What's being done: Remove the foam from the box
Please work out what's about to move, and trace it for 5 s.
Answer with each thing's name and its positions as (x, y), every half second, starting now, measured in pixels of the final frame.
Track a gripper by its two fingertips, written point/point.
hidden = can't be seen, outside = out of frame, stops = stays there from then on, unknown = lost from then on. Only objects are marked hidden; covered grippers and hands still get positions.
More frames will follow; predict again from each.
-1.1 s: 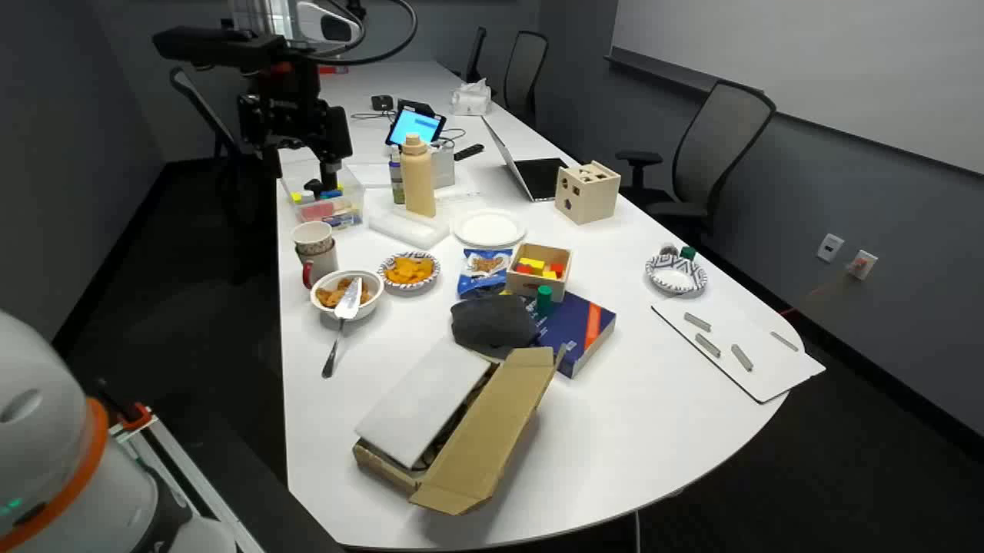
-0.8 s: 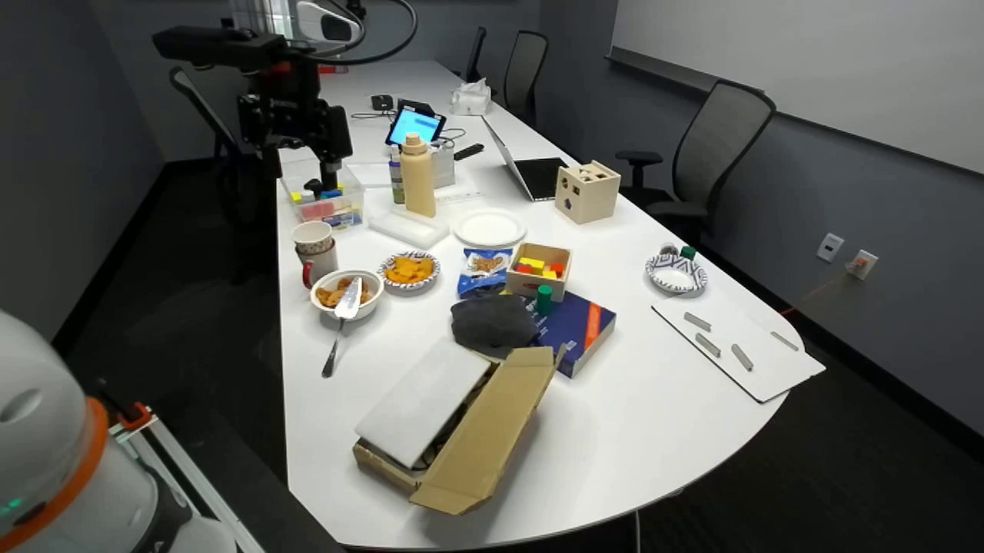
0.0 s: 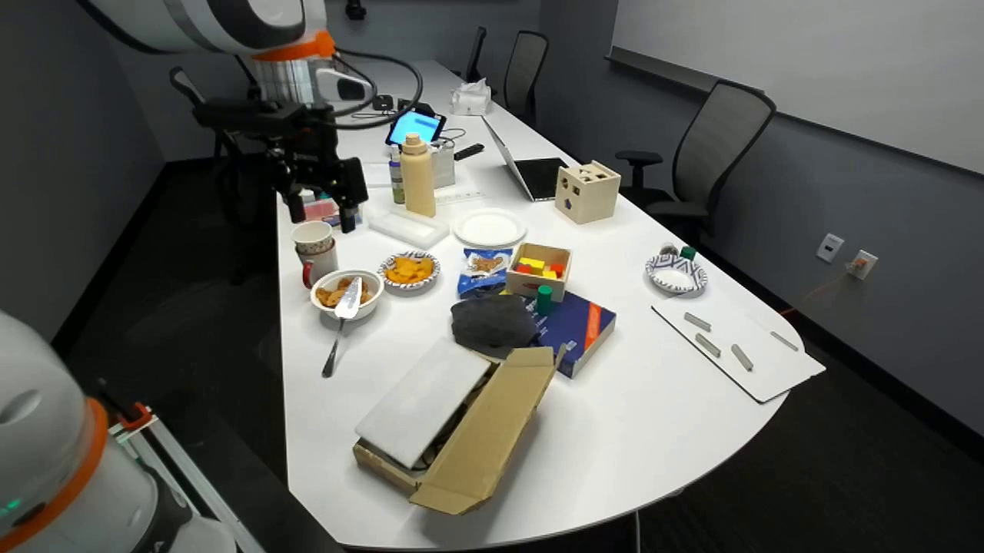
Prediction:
white foam sheet: (423, 401) (423, 401) (423, 401) (423, 401) (422, 400) (419, 396) (414, 383) (409, 357) (397, 325) (396, 315) (406, 320)
gripper: (349, 230)/(303, 222) (397, 290)/(356, 285) (441, 331)/(400, 328) (442, 362)/(403, 358) (438, 380)/(402, 378) (434, 380)/(414, 379) (429, 366)/(423, 366) (428, 340)/(423, 340) (418, 305)/(413, 306) (405, 288)/(401, 288) (417, 294)/(412, 294)

